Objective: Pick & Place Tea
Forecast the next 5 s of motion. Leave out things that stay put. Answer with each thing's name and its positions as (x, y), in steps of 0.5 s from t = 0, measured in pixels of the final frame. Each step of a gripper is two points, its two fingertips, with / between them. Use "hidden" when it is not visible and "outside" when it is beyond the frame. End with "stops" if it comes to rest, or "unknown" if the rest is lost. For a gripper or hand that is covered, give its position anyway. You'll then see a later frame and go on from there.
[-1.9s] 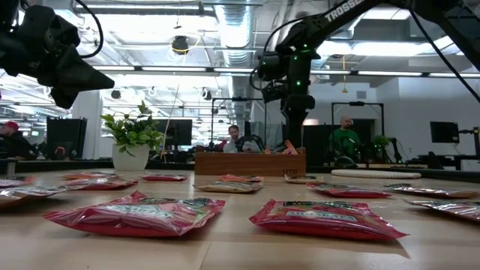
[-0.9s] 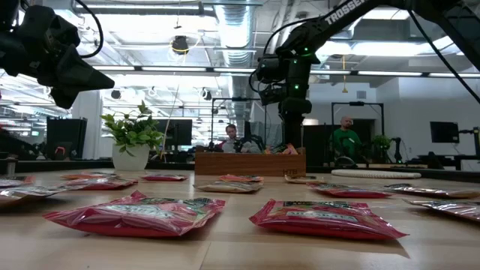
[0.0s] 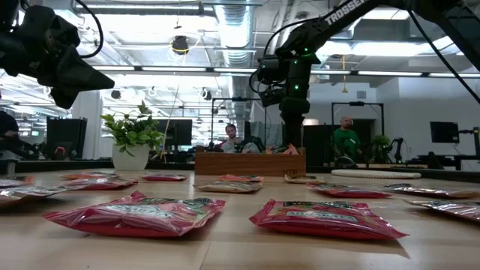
orange tea packet: (282, 154) (281, 151) (281, 149) (282, 145) (283, 142) (284, 139) (282, 141) (281, 149) (281, 149) (280, 157) (280, 157)
robot's right gripper: (288, 144)/(288, 144) (282, 134)/(282, 134) (286, 133)/(286, 133) (284, 120)/(284, 120) (286, 113)/(286, 113) (292, 124)/(292, 124) (292, 127)/(292, 127) (289, 135)/(289, 135) (290, 135)/(290, 135) (290, 136)/(291, 135) (272, 107)/(271, 110)

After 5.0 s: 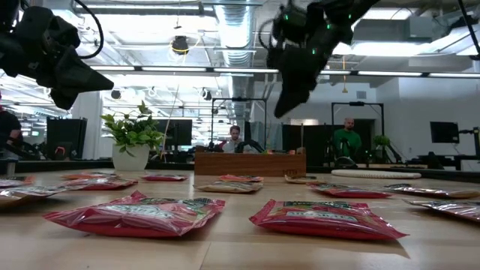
orange tea packet: (241, 178) (241, 178) (241, 178) (242, 178) (243, 178) (244, 178) (252, 177) (262, 177) (274, 177) (295, 178) (319, 178)
yellow tea packet: (305, 179) (305, 179) (305, 179) (305, 179) (305, 179) (305, 179) (305, 179) (305, 179) (306, 180) (321, 181) (325, 182)
robot's right gripper: (272, 107)/(271, 110) (250, 126)/(249, 128) (234, 165)/(235, 165) (245, 174)/(246, 174) (252, 170)/(253, 169) (239, 166)/(239, 166) (246, 180)/(247, 180) (265, 183)/(266, 182) (278, 184)/(280, 183) (301, 185)/(303, 184) (329, 181)/(330, 179)

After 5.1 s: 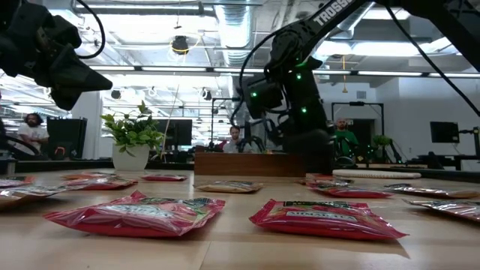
orange tea packet: (324, 178) (332, 178) (335, 178) (335, 178) (337, 178) (340, 177) (337, 166) (319, 122) (286, 110) (282, 135) (280, 143)
robot's right gripper: (332, 181)/(332, 178) (335, 162)/(335, 160) (349, 143)/(350, 143) (346, 164)/(350, 165) (348, 184)/(351, 183) (348, 179)/(349, 179) (356, 157)/(356, 157) (319, 93)/(319, 93) (287, 105)/(287, 105) (287, 125)/(287, 125) (283, 133)/(283, 133)

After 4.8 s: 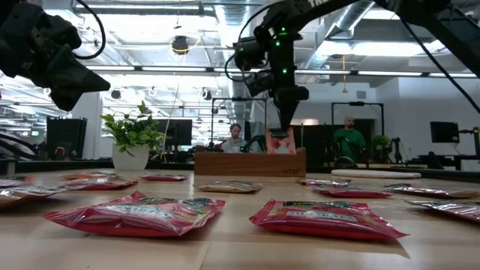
orange tea packet: (281, 142) (280, 146) (281, 146) (281, 149) (282, 151) stops
robot's left gripper: (109, 86)/(109, 86) (109, 86)/(109, 86) (109, 86)/(109, 86) (109, 86)/(109, 86) (109, 86)/(109, 86) (114, 65)/(114, 65) (120, 53)/(120, 53) (144, 65)/(144, 65) (171, 84)/(171, 84) (138, 113)/(138, 113) (125, 126)/(126, 126)
robot's right gripper: (282, 132)/(282, 132) (283, 133)/(283, 133) (285, 133)/(285, 133) (289, 133)/(288, 133) (297, 96)/(296, 96) (309, 51)/(309, 51) (333, 56)/(333, 56) (348, 48)/(348, 48) (358, 48)/(358, 49) stops

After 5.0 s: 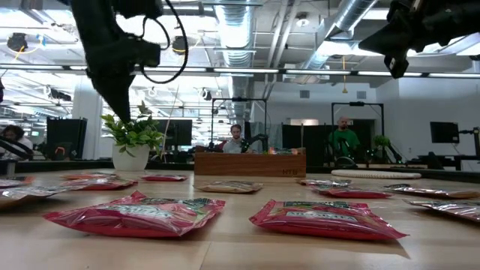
orange tea packet: (89, 176) (89, 176) (89, 176) (89, 176) (94, 174) (107, 173) (115, 167) (160, 134) (234, 83) (277, 59) (285, 57)
robot's left gripper: (125, 126)/(126, 126) (115, 137)/(114, 134) (100, 152)/(99, 151) (94, 165)/(93, 166) (91, 180)/(92, 182) (102, 177)/(102, 177) (101, 168)/(101, 168) (158, 98)/(158, 98) (231, 47)/(231, 47) (266, 42)/(266, 42) (266, 40)/(266, 40)
robot's right gripper: (357, 46)/(357, 46) (357, 45)/(357, 45) (357, 45)/(357, 45) (357, 45)/(357, 45) (357, 45)/(357, 45) (357, 45)/(357, 45) (357, 45)/(357, 45) (355, 48)/(355, 48) (319, 41)/(318, 50) (290, 38)/(289, 49) (281, 42)/(280, 50)

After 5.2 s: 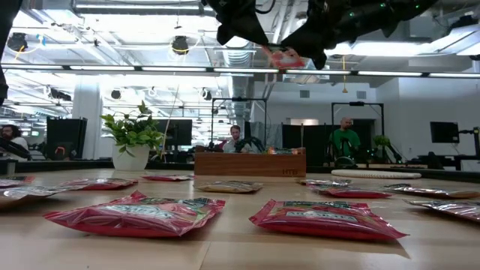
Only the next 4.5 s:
orange tea packet: (284, 57) (282, 62) (280, 67) (278, 72) (281, 117) (280, 142) (281, 148) (282, 150) stops
robot's left gripper: (266, 41)/(266, 41) (266, 41)/(266, 41) (265, 42)/(265, 42) (249, 55)/(253, 52) (188, 108)/(191, 110) (162, 119)/(165, 121) (166, 107)/(170, 107) (170, 106)/(174, 106) (170, 106)/(175, 106) (177, 105)/(181, 104)
robot's right gripper: (281, 45)/(281, 50) (282, 49)/(282, 50) (282, 50)/(282, 50) (285, 64)/(285, 64) (280, 108)/(280, 108) (280, 131)/(280, 131) (282, 134)/(282, 134) (283, 137)/(286, 138) (289, 138)/(291, 139) (333, 121)/(333, 121)

